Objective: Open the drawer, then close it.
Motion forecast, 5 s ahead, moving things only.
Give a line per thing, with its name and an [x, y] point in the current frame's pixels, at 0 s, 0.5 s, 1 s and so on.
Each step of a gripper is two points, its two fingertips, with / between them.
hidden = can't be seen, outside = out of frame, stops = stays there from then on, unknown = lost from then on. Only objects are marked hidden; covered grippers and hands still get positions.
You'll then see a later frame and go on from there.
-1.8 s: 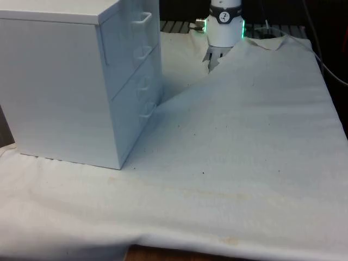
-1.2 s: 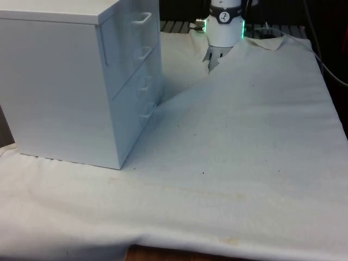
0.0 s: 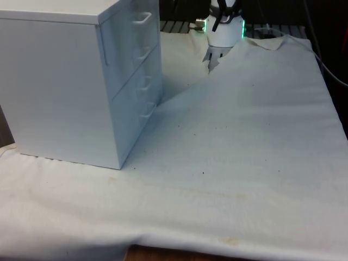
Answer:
white drawer with handle: [89, 24] [89, 24] [89, 24] [89, 24] [89, 24] [89, 24] [89, 24] [96, 25] [107, 25] [119, 25] [131, 25]
black robot gripper: [172, 13]/[214, 31] [162, 10]/[201, 32] [153, 8]/[189, 33] [149, 15]/[177, 38] [146, 22]/[165, 42] [143, 28]/[153, 42] [143, 28]/[145, 34] [150, 27]/[151, 32] [161, 26]/[161, 31] [172, 26]/[173, 31] [184, 26]/[184, 31]

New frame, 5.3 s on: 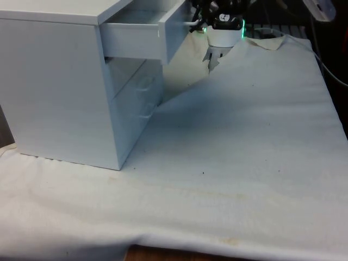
white drawer with handle: [139, 25] [150, 25] [162, 28] [170, 32] [171, 38] [169, 42] stops
black robot gripper: [191, 26]/[191, 32] [204, 25]/[203, 30] [216, 28]/[215, 34] [225, 35]/[224, 41] [230, 34]/[232, 47] [232, 26]/[245, 55] [238, 19]/[256, 61] [248, 23]/[265, 67] [252, 38]/[263, 68] [256, 52]/[262, 69] [256, 60]/[257, 63]

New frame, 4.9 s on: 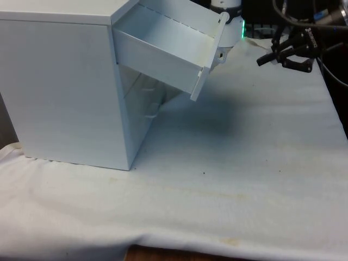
white drawer with handle: [169, 42] [169, 42] [169, 42] [169, 42] [169, 42] [169, 42] [167, 41] [165, 40] [164, 39] [161, 37] [153, 32]
black robot gripper: [257, 61]/[259, 65] [250, 54]/[251, 58] [247, 50]/[249, 54] [236, 50]/[238, 53] [226, 51]/[228, 55] [219, 44]/[221, 48] [216, 42]/[219, 46] [215, 40]/[217, 45] [213, 38]/[215, 42] [210, 36]/[213, 40] [201, 29]/[204, 33]

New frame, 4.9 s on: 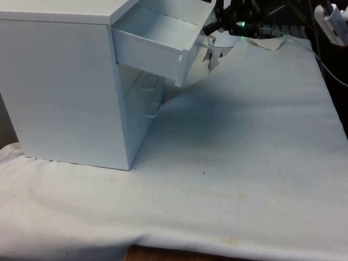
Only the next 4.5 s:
white drawer with handle: [155, 33] [145, 29] [133, 26] [118, 25] [104, 25] [96, 25] stops
black robot gripper: [203, 30]/[206, 34] [191, 23]/[194, 28] [177, 17]/[180, 21] [162, 12]/[165, 17] [149, 11]/[152, 16] [148, 11]/[151, 16] [168, 16]/[171, 20] [190, 22]/[192, 26] [207, 26]/[212, 31] [210, 23]/[223, 36]

